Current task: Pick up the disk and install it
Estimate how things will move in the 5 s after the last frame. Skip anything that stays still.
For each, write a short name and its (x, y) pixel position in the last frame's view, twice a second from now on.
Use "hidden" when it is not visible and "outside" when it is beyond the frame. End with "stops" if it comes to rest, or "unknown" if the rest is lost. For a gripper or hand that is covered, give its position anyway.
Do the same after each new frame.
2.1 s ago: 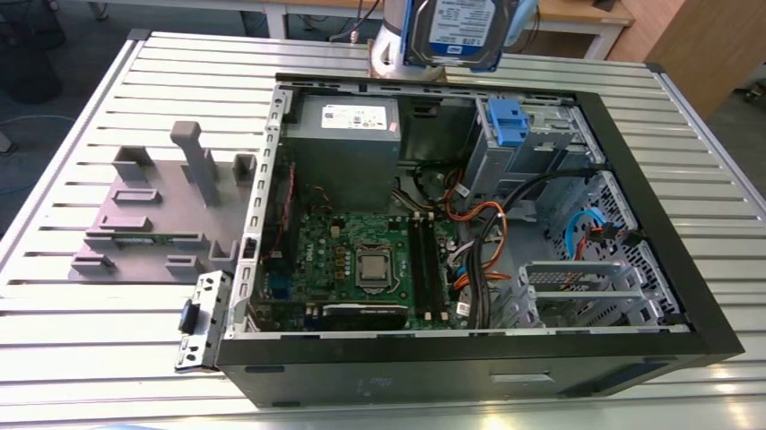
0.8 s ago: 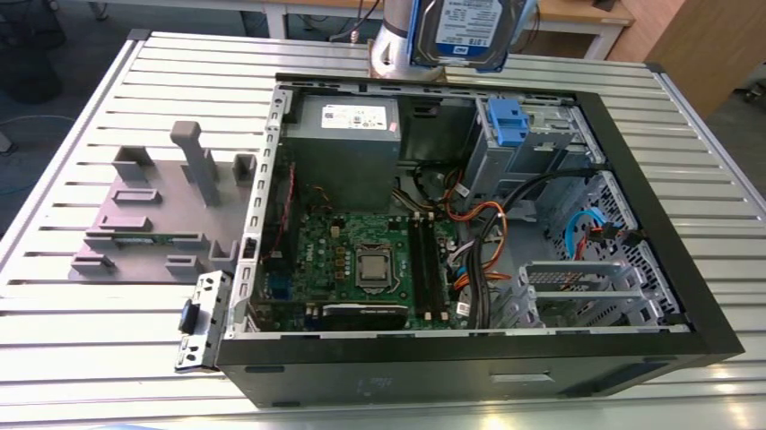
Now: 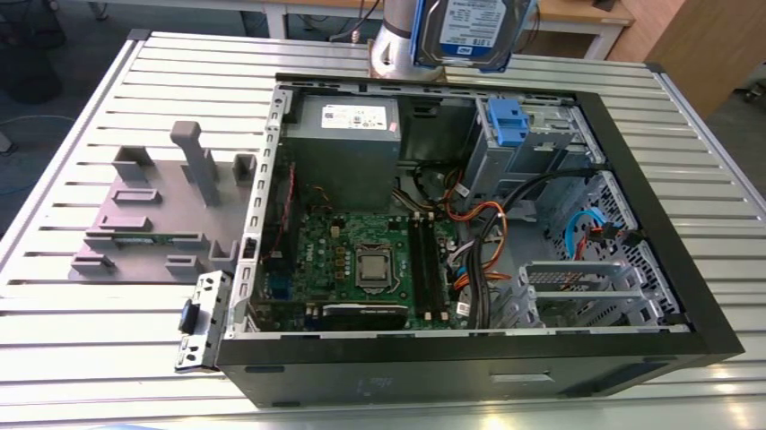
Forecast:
hard disk in blue caddy: (474, 14) (476, 14) (479, 14) (481, 15) (484, 16) (487, 16) (489, 16) (491, 16) stops

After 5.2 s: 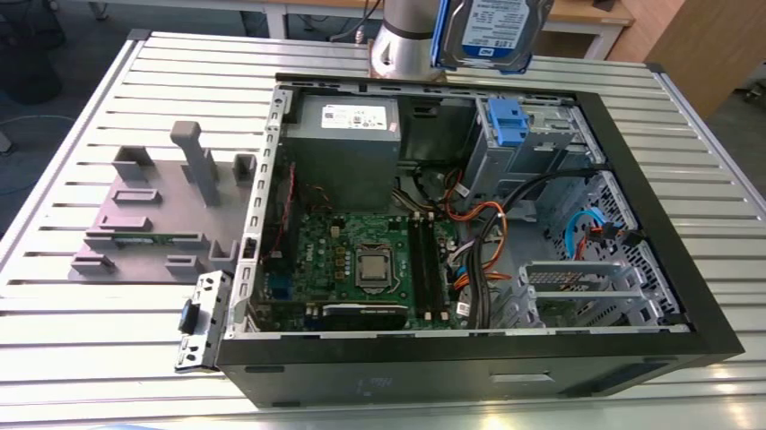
hard disk in blue caddy: (497, 16) (499, 16) (501, 16) (502, 16) (504, 16) (507, 16) (509, 16) (512, 17) (514, 17) stops

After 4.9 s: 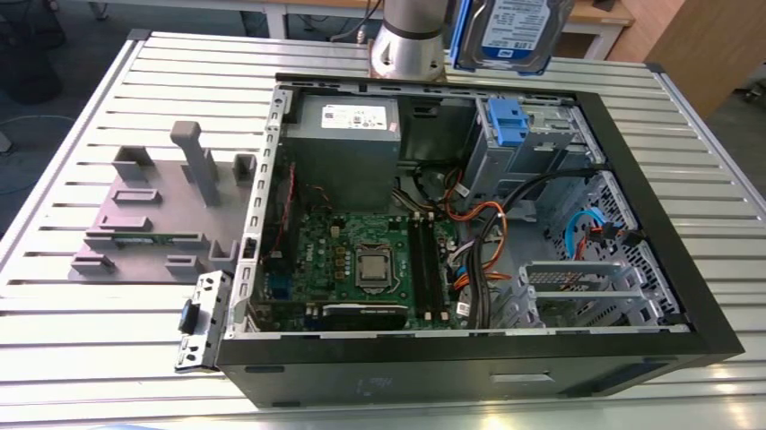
hard disk in blue caddy: (518, 17) (521, 17) (523, 17) (525, 17) (527, 17) (529, 18) (532, 18) (534, 18) (536, 18) stops

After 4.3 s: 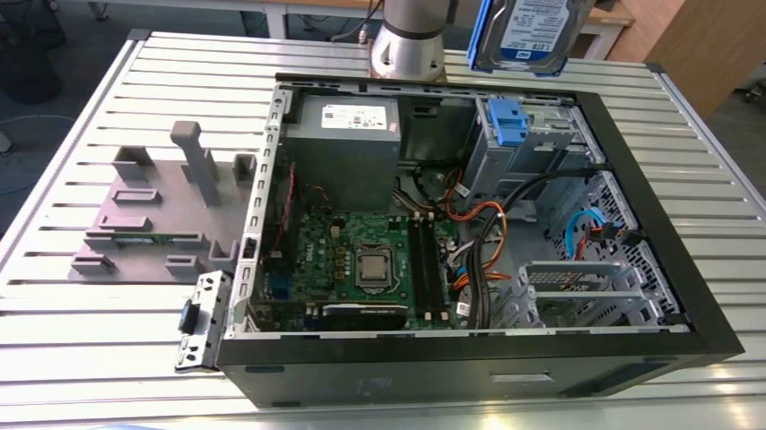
hard disk in blue caddy: (537, 18) (540, 18) (542, 19) (544, 19) (546, 19) (548, 19) (551, 19) (553, 19) (555, 19) stops

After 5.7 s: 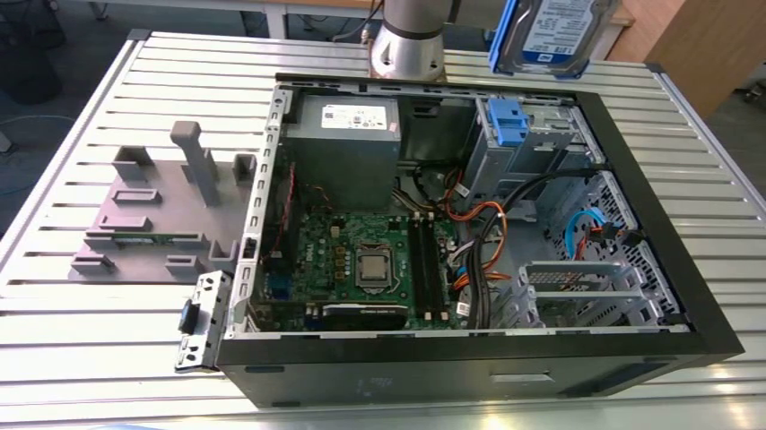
hard disk in blue caddy: (561, 21) (562, 23) (563, 24) (564, 26) (565, 27) (566, 29) (567, 30) stops

